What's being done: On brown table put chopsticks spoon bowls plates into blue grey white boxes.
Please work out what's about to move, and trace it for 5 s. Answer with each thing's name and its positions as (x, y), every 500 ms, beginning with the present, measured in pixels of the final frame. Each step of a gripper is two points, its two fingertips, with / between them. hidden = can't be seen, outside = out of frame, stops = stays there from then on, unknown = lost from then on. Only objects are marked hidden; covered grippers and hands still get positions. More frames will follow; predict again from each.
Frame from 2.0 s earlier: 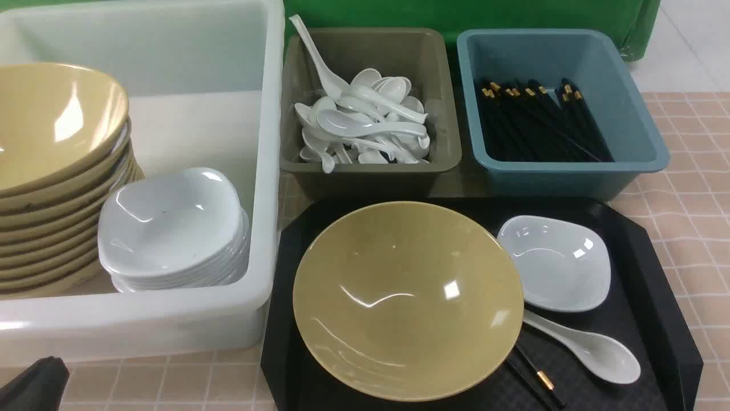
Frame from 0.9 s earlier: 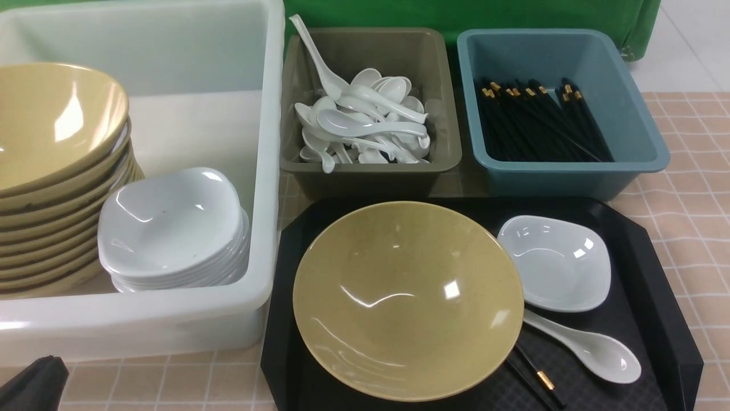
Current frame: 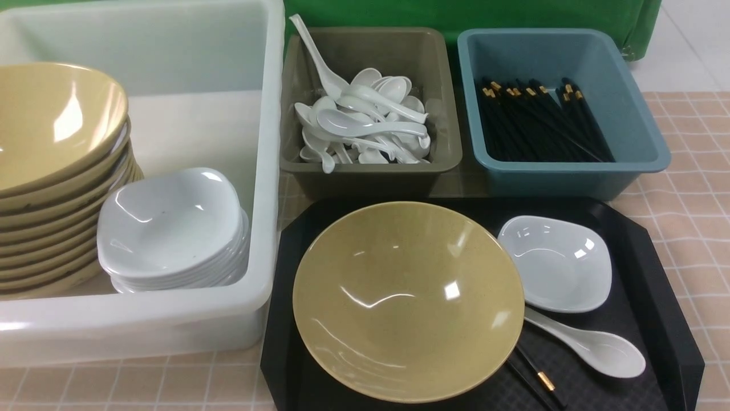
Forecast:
large yellow bowl: (408, 300) (408, 300) (408, 300) (408, 300) (370, 213) (331, 127) (265, 64) (92, 101) (21, 118) stops
small white square dish: (553, 263) (553, 263) (553, 263) (553, 263) (553, 263) (553, 263) (553, 263) (553, 263) (553, 263) (552, 264) (497, 253)
robot's left gripper: outside outside (207, 160)/(207, 161) (359, 175)/(381, 189) (356, 221)/(384, 246) (390, 204)/(391, 205) outside outside outside (47, 142)/(48, 143) (30, 308)/(30, 308)
robot's right gripper: outside outside (704, 336)/(707, 335) (636, 355)/(640, 353) (632, 361)/(635, 359) (632, 364)/(635, 362) (632, 369)/(636, 366) (632, 369)/(636, 366) (628, 364)/(634, 361) (589, 274)/(624, 277) (590, 239)/(596, 240)

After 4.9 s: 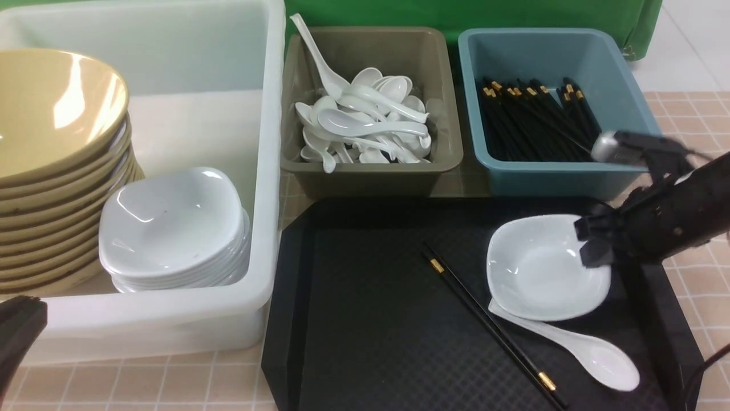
small white square dish: (549, 267) (289, 195) (170, 208) (165, 221) stops
white soup spoon: (573, 346) (570, 347) (573, 332) (573, 343) (573, 342) (573, 347) (568, 356) (555, 320) (421, 115) (379, 121) (376, 135)
robot's left gripper: (38, 308)/(39, 309) (14, 297)/(15, 297) (3, 297)/(4, 297) (7, 296)/(8, 296) (9, 291)/(9, 292) stops
robot's right gripper: (584, 262)/(594, 263) (352, 104)/(358, 103) (212, 159)/(246, 144) (527, 322)/(547, 287) (563, 335)/(580, 322) (560, 340)/(578, 328) (530, 343)/(555, 326) (531, 332)/(540, 325) (384, 20)/(396, 13) (491, 117)/(516, 102) (519, 348)/(537, 332)

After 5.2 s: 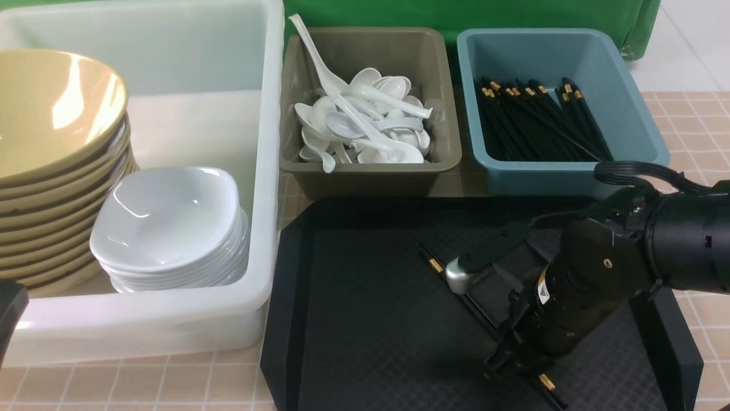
black chopstick with gold band: (496, 325) (485, 305) (503, 131) (529, 99) (542, 123) stops
black chopstick with gold band: (492, 331) (474, 338) (457, 344) (449, 346) (451, 331) (454, 306) (507, 98) (572, 29) (589, 47) stops
robot's left gripper: (12, 291)/(13, 291) (11, 291)/(12, 291) (11, 291)/(12, 291) (11, 291)/(12, 291) (12, 291)/(12, 291) (12, 291)/(12, 291) outside stops
robot's right gripper: (513, 365)/(529, 352) (511, 341)/(516, 337) (523, 276)/(528, 271) (549, 92)/(564, 86) (459, 314)/(478, 291) (423, 313)/(427, 309) outside outside outside (726, 329)/(729, 327) outside

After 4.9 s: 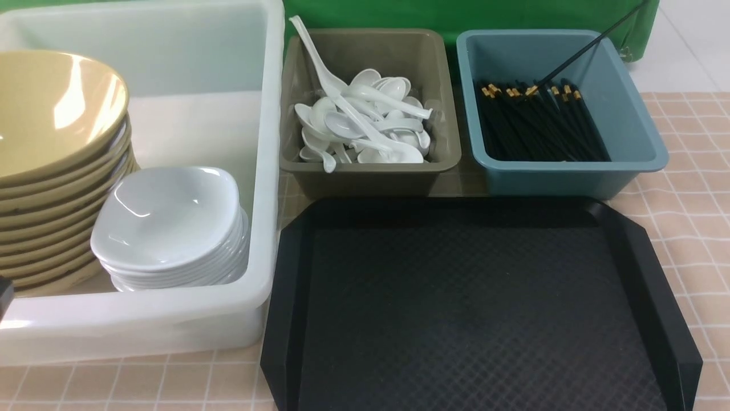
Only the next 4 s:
robot's left gripper: outside outside outside outside (17, 350)/(18, 350) (40, 366)/(41, 366) stops

